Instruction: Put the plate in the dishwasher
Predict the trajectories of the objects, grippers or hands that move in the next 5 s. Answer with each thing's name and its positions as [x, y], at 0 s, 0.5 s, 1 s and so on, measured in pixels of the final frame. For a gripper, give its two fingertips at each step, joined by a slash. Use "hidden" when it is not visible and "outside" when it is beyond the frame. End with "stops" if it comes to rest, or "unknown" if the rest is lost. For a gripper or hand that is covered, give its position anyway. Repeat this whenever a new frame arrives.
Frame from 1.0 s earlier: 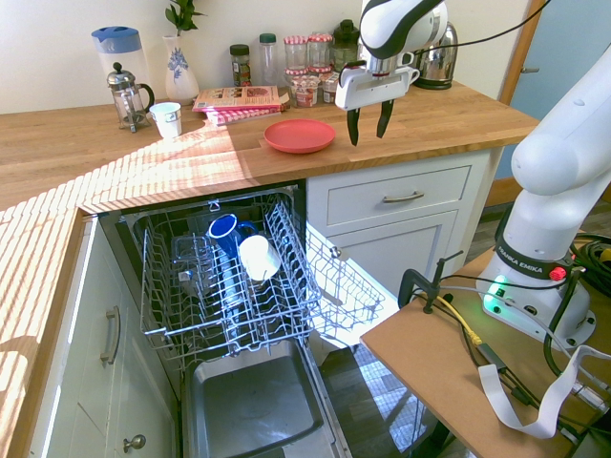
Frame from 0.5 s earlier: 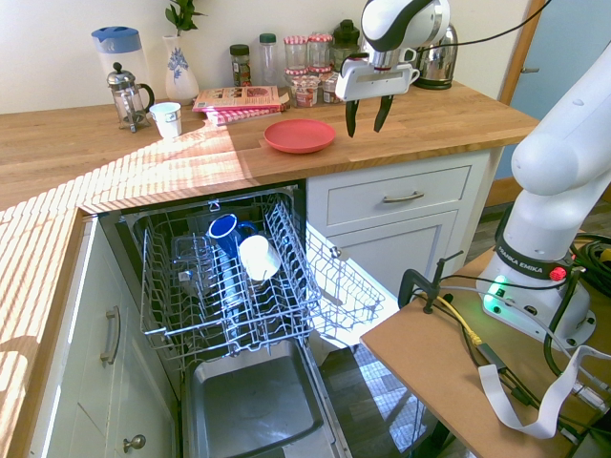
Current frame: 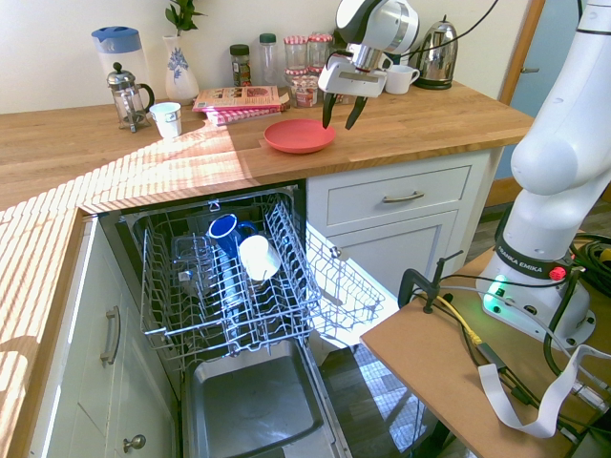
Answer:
red plate: [300, 135] [300, 135] [298, 136] [294, 137] [284, 133] [226, 108] [179, 171] [190, 212] [201, 252] [211, 286] [216, 292]
robot gripper: [325, 128]/[347, 129] [314, 129]/[336, 131] [315, 134]/[331, 132] [318, 136]/[326, 134] [309, 124]/[312, 121] [245, 78]/[248, 75] [182, 127]/[184, 123] [185, 174]/[186, 170] [188, 221]/[187, 216] [190, 261]/[190, 255] [193, 273]/[196, 262]

